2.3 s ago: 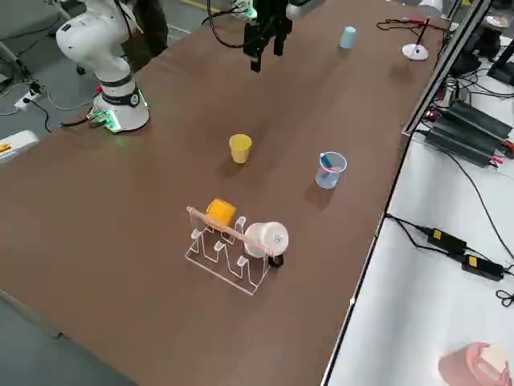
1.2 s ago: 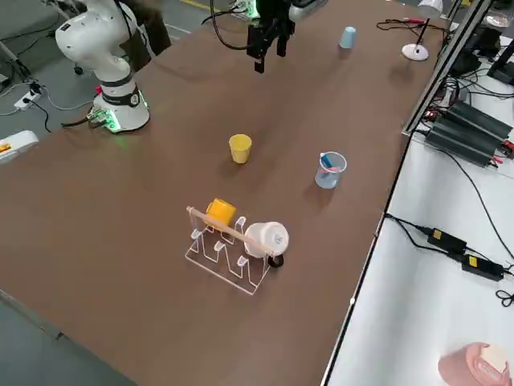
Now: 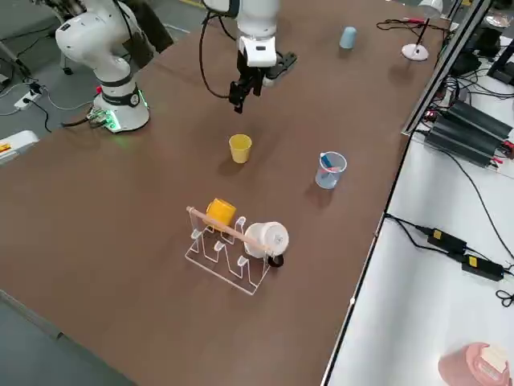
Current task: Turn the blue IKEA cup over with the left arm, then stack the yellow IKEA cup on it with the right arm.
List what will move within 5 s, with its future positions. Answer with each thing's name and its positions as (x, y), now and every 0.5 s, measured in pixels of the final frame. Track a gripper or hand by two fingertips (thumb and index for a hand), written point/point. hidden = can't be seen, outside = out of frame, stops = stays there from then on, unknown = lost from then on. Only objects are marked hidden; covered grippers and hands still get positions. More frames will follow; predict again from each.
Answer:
light blue plastic cup: (348, 38) (348, 38) (348, 38) (348, 38) (348, 38) (348, 38) (354, 31) (361, 25) (367, 18) (371, 9) (370, 5)
robot's left gripper: outside (362, 8)/(375, 17) (353, 24)/(367, 32) (348, 29)/(362, 36) (342, 33)/(357, 40) (339, 36)/(353, 44) (340, 38)/(351, 44) (348, 33)/(359, 37) (362, 20)/(373, 26) (368, 8)/(379, 14) (364, 6)/(377, 12)
robot's right gripper: (239, 110)/(256, 95) (236, 123)/(251, 108) (232, 140)/(247, 125) (225, 148)/(240, 133) (226, 151)/(240, 136) (228, 155)/(242, 140) (231, 160)/(245, 145) (231, 163)/(245, 149) (236, 161)/(241, 156) (238, 158)/(240, 157) (246, 149)/(247, 149)

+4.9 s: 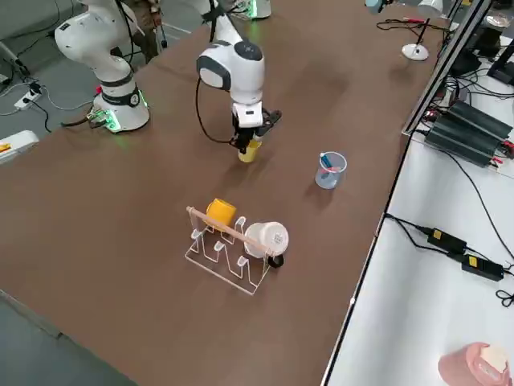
light blue plastic cup: (373, 2) (355, 17) (337, 31) (321, 44) (307, 57) (298, 67) (296, 72) (296, 76) stops
yellow plastic cup: (250, 148) (252, 143) (254, 139) (256, 136) (258, 134) (259, 133) (260, 133) (260, 133) (261, 132) (262, 132) (271, 119)
robot's left gripper: (366, 6)/(378, 12) (360, 10)/(373, 15) (337, 30)/(346, 36) (319, 52)/(326, 58) (310, 58)/(315, 65) (298, 70)/(302, 77) (298, 70)/(303, 78) (297, 70)/(303, 78) (297, 68)/(304, 77) (302, 50)/(311, 56) (336, 16)/(354, 16)
robot's right gripper: (243, 153)/(244, 152) (249, 141)/(249, 140) (249, 140)/(250, 140) (251, 138)/(252, 138) (252, 138)/(253, 137) (253, 137)/(253, 137) (253, 137)/(254, 136) (254, 137)/(254, 136) (254, 137)/(255, 136) (254, 137)/(255, 136) (259, 131)/(260, 131)

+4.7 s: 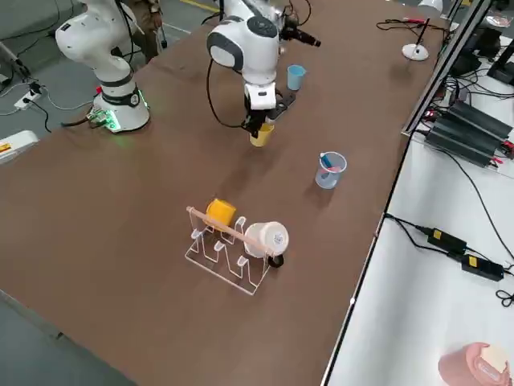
yellow plastic cup: (262, 132) (278, 110) (293, 88) (306, 70) (303, 66) (301, 62) (299, 59) (300, 61) (300, 63) (296, 74) (296, 74)
robot's left gripper: (308, 41)/(319, 46) outside outside outside outside outside stops
robot's right gripper: (255, 136)/(256, 135) (270, 118)/(271, 117) (297, 81)/(297, 80) (302, 74)/(302, 73) (301, 67)/(301, 67) (297, 64)/(298, 63) (294, 60)/(295, 59) (292, 65)/(293, 65) (295, 65)/(296, 64) (292, 67)/(299, 61) (300, 73)/(309, 65)

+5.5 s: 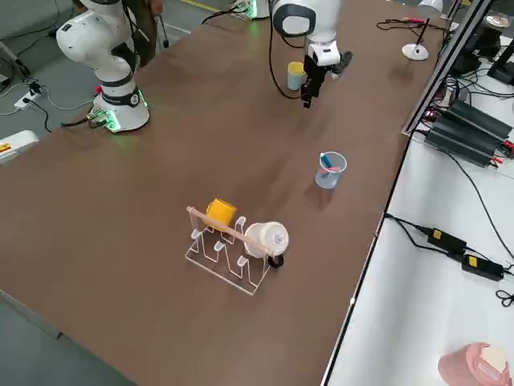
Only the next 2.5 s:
human hand on the right: (159, 10)/(156, 15) outside outside outside (169, 14)/(174, 19) (169, 19)/(174, 25)
robot's right gripper: (307, 106)/(314, 96) (292, 133)/(298, 122) (260, 130)/(276, 113) (263, 113)/(283, 96) (267, 78)/(289, 62) (267, 69)/(288, 53)

